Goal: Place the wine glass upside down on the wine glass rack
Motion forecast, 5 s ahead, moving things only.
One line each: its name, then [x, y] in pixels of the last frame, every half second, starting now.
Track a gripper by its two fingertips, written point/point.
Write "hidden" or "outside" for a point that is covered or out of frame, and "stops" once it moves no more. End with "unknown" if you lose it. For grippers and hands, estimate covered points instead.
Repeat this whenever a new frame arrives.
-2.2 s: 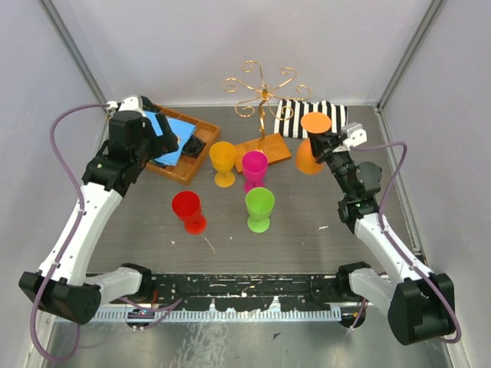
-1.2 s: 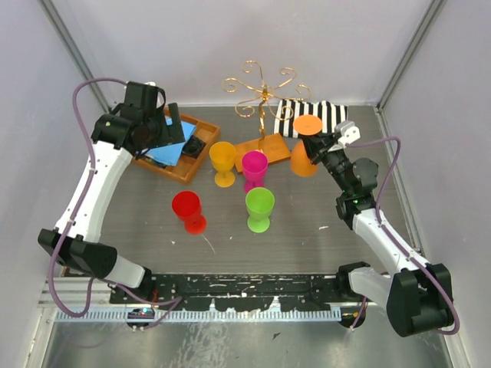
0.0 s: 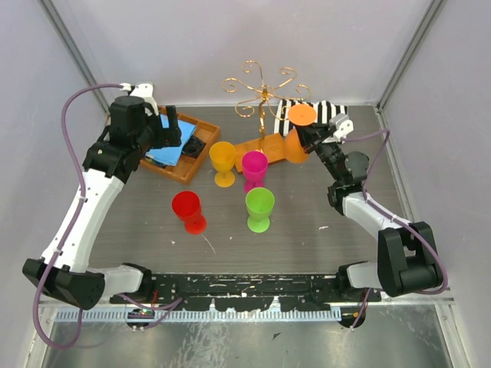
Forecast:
orange wine glass: [298, 135] [295, 133] [290, 129] [289, 125] [285, 124] [281, 124] [277, 125] [275, 127] stops
robot's left gripper: [150, 132]/[179, 131] [149, 130]/[178, 130] [149, 130]/[178, 130] [149, 130]/[178, 130] [149, 131]/[178, 130] [150, 131]/[178, 130] [150, 131]/[178, 130] [156, 133]/[183, 132] [177, 122]/[202, 121] [185, 119]/[210, 118] [184, 119]/[209, 119]
robot's right gripper: [296, 120]/[299, 118] [292, 117]/[295, 115] [288, 114]/[290, 112] [286, 109]/[288, 107] [282, 109]/[284, 107] [276, 108]/[278, 107] [273, 112]/[274, 110] [271, 113]/[272, 111] [269, 113]/[270, 111] [268, 115]/[270, 112] [268, 117]/[270, 115]

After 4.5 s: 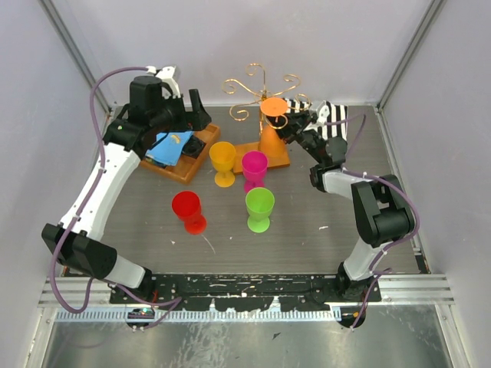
orange wine glass: [272, 128] [272, 131] [273, 132] [273, 134] [274, 136] [276, 138] [277, 138] [276, 135] [279, 138] [281, 142] [282, 142]
robot's left gripper: [185, 119]/[210, 118] [184, 119]/[209, 119] [184, 120]/[209, 119] [183, 119]/[208, 119] [183, 121]/[207, 120] [182, 121]/[207, 120] [182, 122]/[207, 121] [180, 122]/[205, 120] [182, 123]/[205, 121] [193, 116]/[215, 112] [207, 101]/[223, 95]
robot's right gripper: [268, 115]/[270, 112] [268, 117]/[270, 115] [268, 119]/[270, 117] [268, 118]/[270, 116] [269, 122]/[270, 120] [271, 125]/[273, 123] [274, 122]/[276, 120] [274, 122]/[276, 120] [278, 124]/[281, 122] stops

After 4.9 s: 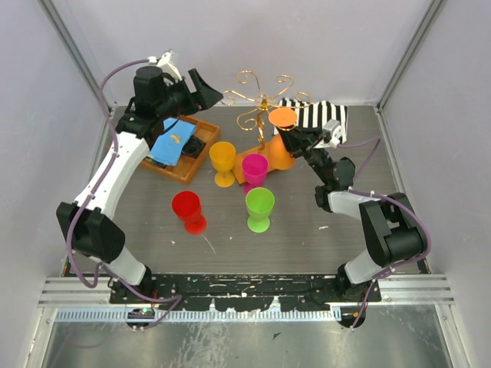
orange wine glass: [282, 142] [282, 142] [285, 143] [283, 146] [287, 145] [288, 139] [286, 135] [278, 131] [281, 131] [284, 130] [285, 130]
robot's left gripper: [204, 100]/[222, 95] [225, 98]/[228, 96] [228, 97]/[228, 97] [226, 98]/[226, 98] [221, 97]/[221, 97] [221, 96]/[221, 96] [221, 96]/[221, 96] [220, 96]/[222, 95] [217, 98]/[222, 94] [212, 99]/[223, 91] [195, 91]/[212, 86]
robot's right gripper: [279, 123]/[282, 122] [279, 124]/[282, 122] [282, 125]/[285, 123] [278, 128]/[281, 126] [282, 128]/[284, 126] [284, 121]/[286, 119] [280, 119]/[283, 118] [276, 123]/[286, 115] [279, 128]/[292, 119] [285, 135]/[299, 126] [295, 148]/[311, 142]

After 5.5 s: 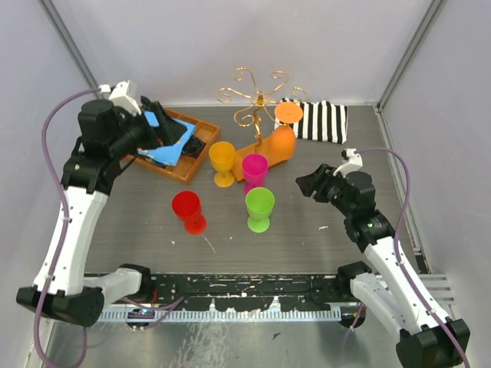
green wine glass: [259, 209] [259, 209] [259, 209] [259, 209] [257, 210] [257, 209] [261, 196] [264, 182] [265, 173] [262, 172] [260, 172]
robot's left gripper: [162, 130]/[185, 126] [135, 168]/[162, 163] [133, 171]/[160, 166] [133, 172]/[161, 167] [133, 172]/[161, 167] [130, 171]/[158, 167] [131, 170]/[159, 167] [153, 162]/[176, 161] [181, 165]/[197, 166] [216, 169]/[227, 171] [224, 168]/[224, 168]
robot's right gripper: [298, 180]/[310, 182] [272, 193]/[283, 196] [269, 190]/[281, 191] [266, 196]/[275, 195] [269, 197]/[273, 196] [272, 197]/[273, 197] [279, 188]/[279, 188] [290, 175]/[290, 175] [290, 171]/[290, 170] [289, 168]/[289, 168] [286, 170]/[286, 170]

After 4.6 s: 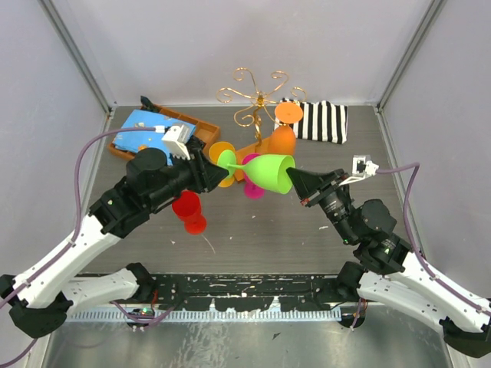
green wine glass: [261, 172] [260, 173] [256, 169] [253, 174] [262, 197] [276, 223] [275, 224] [274, 224] stops
robot's left gripper: [219, 168]/[228, 170] [224, 168]/[224, 168] [220, 163]/[220, 163] [210, 154]/[210, 154] [240, 187]/[240, 187] [260, 193]/[260, 193] stops
robot's right gripper: [288, 168]/[288, 168] [286, 170]/[286, 170] [286, 176]/[292, 175] [314, 181]/[323, 178] [312, 178]/[324, 171] [274, 212]/[281, 200] [266, 217]/[272, 208] [264, 213]/[268, 207] [261, 212]/[264, 207] [260, 212]/[265, 205] [258, 209]/[260, 206]

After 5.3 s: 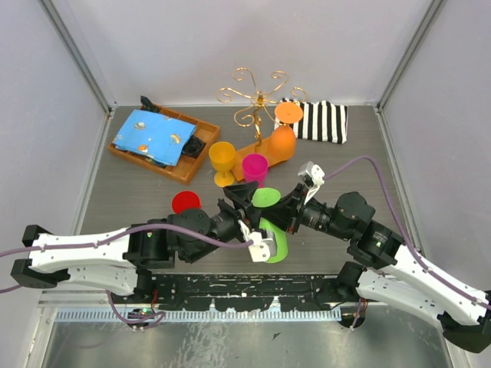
green wine glass: [270, 228] [280, 221] [282, 219] [294, 224] [298, 227] [300, 220] [299, 221] [294, 223] [291, 226] stops
robot's left gripper: [258, 183]/[264, 203] [238, 163]/[251, 188] [191, 106]/[221, 123] [190, 137]/[218, 140] [178, 145]/[205, 141] [189, 119]/[214, 113] [205, 97]/[217, 89] [214, 104]/[222, 95] [222, 118]/[230, 106] [235, 127]/[243, 116] [247, 126]/[251, 120]
robot's right gripper: [258, 209]/[260, 208] [273, 201]/[274, 199] [277, 196]/[280, 196] [292, 202]/[295, 202] [287, 208]/[290, 207] [299, 193]/[302, 192] [298, 199]/[301, 199] [294, 201]/[297, 201] [288, 204]/[291, 204] stops

